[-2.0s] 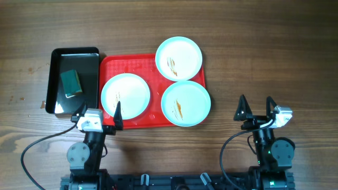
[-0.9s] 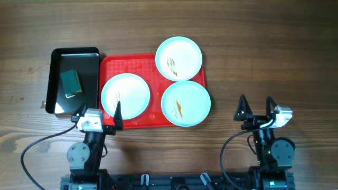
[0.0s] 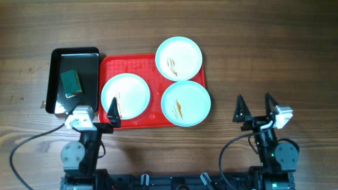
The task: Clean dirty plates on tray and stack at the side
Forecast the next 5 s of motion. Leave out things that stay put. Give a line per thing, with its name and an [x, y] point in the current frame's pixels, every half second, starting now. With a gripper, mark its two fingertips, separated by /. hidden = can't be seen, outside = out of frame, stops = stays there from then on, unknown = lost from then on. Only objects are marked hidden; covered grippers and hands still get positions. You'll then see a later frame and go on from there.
green sponge: [71, 83] hidden hidden [71, 83] [71, 83] [72, 84] [73, 81] [74, 79] [84, 77] [95, 78] [115, 93]
robot's left gripper: [84, 98]/[113, 98] [78, 80]/[108, 76] [101, 89]/[124, 79] [62, 82]/[85, 67] [58, 80]/[79, 70] [68, 81]/[78, 76] [76, 81]/[76, 81] [69, 71]/[69, 71] [72, 76]/[72, 76] [100, 75]/[100, 75] [111, 85]/[111, 85]
robot's right gripper: [239, 96]/[265, 94] [232, 70]/[259, 66] [220, 65]/[242, 62] [198, 67]/[221, 64] [199, 67]/[219, 64] [200, 67]/[218, 64] [201, 67]/[217, 64] [194, 57]/[209, 54] [192, 60]/[211, 59] [159, 83]/[171, 81] [145, 91]/[153, 90]

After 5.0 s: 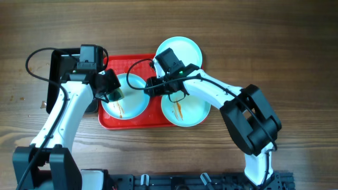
green sponge: [115, 93] [124, 95] [132, 97] [129, 96] [125, 94] [127, 98] [126, 100] [135, 103] [128, 96] [129, 90] [124, 90]
light blue plate: [125, 96] [130, 94] [134, 92] [132, 90] [130, 87] [132, 90] [132, 90] [132, 93] [130, 88] [130, 89] [127, 93]
robot's left gripper: [111, 85]/[111, 85] [108, 78]/[108, 78] [129, 91]/[129, 91] [127, 90]/[127, 90] [122, 89]/[122, 89] [121, 91]/[121, 91] [128, 90]/[128, 90] [131, 100]/[131, 100] [123, 101]/[123, 101] [130, 76]/[130, 76] [126, 85]/[126, 85]
robot's right gripper: [145, 91]/[153, 90] [149, 91]/[149, 91] [156, 88]/[156, 88] [154, 87]/[155, 87] [153, 87]/[153, 87] [153, 87]/[153, 87] [155, 86]/[155, 86] [154, 86]/[154, 86] [154, 86]/[154, 86] [154, 86]/[154, 86] [148, 84]/[156, 84]

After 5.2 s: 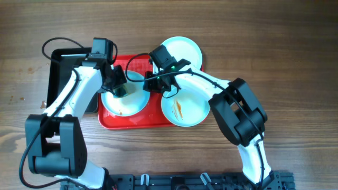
green sponge: [120, 91] [111, 85] [104, 80] [104, 81] [103, 82] [103, 82] [103, 82] [106, 83] [117, 86] [120, 80] [121, 72]
light blue plate: [125, 93] [144, 80] [156, 71] [142, 78] [135, 86] [133, 94] [132, 91] [133, 82] [132, 79] [132, 75] [132, 74]
robot's left gripper: [118, 83]/[118, 83] [111, 70]/[111, 70] [99, 73]/[99, 73] [98, 73]/[99, 73] [99, 75]/[99, 75] [99, 75]/[99, 75] [99, 76]/[99, 75] [99, 75]/[99, 75] [119, 79]/[119, 79] [119, 73]/[119, 73] [126, 58]/[126, 58]
robot's right gripper: [145, 88]/[148, 89] [165, 77]/[165, 77] [174, 66]/[175, 66] [167, 59]/[167, 59] [150, 89]/[155, 88] [138, 80]/[145, 73] [149, 83]/[149, 83] [149, 74]/[154, 74] [154, 80]/[154, 80] stops

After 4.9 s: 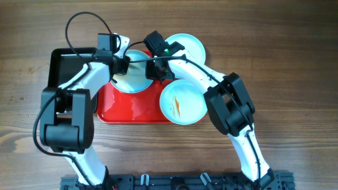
green sponge: [120, 70] [122, 80] [117, 87] [114, 75] [112, 82] [116, 82] [117, 84] [118, 77] [116, 79] [109, 80] [100, 80]
light blue plate: [132, 71] [132, 81] [130, 83] [129, 80] [130, 80] [130, 81] [130, 83] [128, 78] [129, 81] [131, 81] [144, 73]
robot's left gripper: [121, 59]/[121, 59] [117, 75]/[117, 75] [114, 80]/[114, 80] [104, 60]/[104, 60] [112, 75]/[112, 75] [116, 70]/[116, 70] [117, 77]/[117, 77] [117, 69]/[117, 69] [126, 85]/[126, 85] [103, 73]/[103, 73] [95, 72]/[96, 72]
robot's right gripper: [153, 77]/[153, 77] [153, 79]/[153, 79] [151, 80]/[152, 80] [152, 80]/[152, 80] [152, 80]/[152, 80] [152, 80]/[152, 80] [152, 80]/[152, 80] [151, 79]/[151, 79] [152, 80]/[153, 80] [150, 79]/[152, 79] [169, 67]/[169, 67]

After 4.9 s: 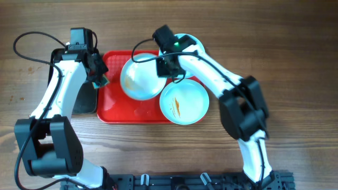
green sponge: [100, 81] [101, 78] [98, 78] [104, 78] [107, 78] [108, 78] [108, 77] [108, 77] [108, 75] [108, 72] [120, 73]
light blue plate: [143, 77] [148, 47] [146, 50] [213, 55] [240, 67] [241, 73] stops
light blue plate: [184, 102] [184, 102] [184, 102] [184, 102] [184, 102] [184, 102] [184, 101] [158, 91] [141, 97] [134, 97] [136, 86]
robot's left gripper: [96, 73]/[96, 73] [96, 69]/[96, 69] [98, 69]/[98, 69] [100, 72]/[100, 72] [101, 70]/[101, 70] [103, 69]/[104, 69] [103, 69]/[103, 69] [103, 69]/[103, 69] [103, 68]/[103, 68] [103, 65]/[103, 65] [119, 65]/[119, 65]
robot's right gripper: [165, 75]/[165, 75] [173, 50]/[173, 50] [166, 53]/[166, 53] [229, 48]/[229, 48] [265, 80]/[265, 80] [221, 79]/[231, 81] [207, 96]/[210, 96] [184, 95]/[184, 95] [160, 94]/[167, 95] [158, 98]/[161, 99] [158, 86]/[158, 86]

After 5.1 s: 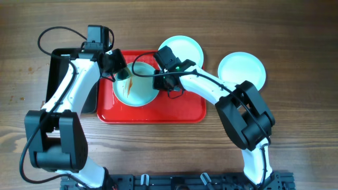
green sponge: [123, 73] [129, 88] [129, 90] [127, 89] [130, 89] [129, 92] [129, 92] [128, 93] [125, 92] [128, 90] [120, 101]
light blue plate: [136, 84] [136, 84] [136, 86] [135, 88] [135, 87] [135, 88] [135, 88] [134, 88] [133, 88] [134, 87] [133, 93]
robot's left gripper: [119, 65]/[120, 65] [130, 80]/[130, 80] [129, 81]/[129, 81] [129, 71]/[129, 71] [126, 90]/[126, 90] [128, 77]/[128, 77] [128, 95]/[128, 95] [126, 75]/[126, 75] [128, 98]/[128, 98] [124, 75]/[124, 75] [132, 94]/[132, 94]

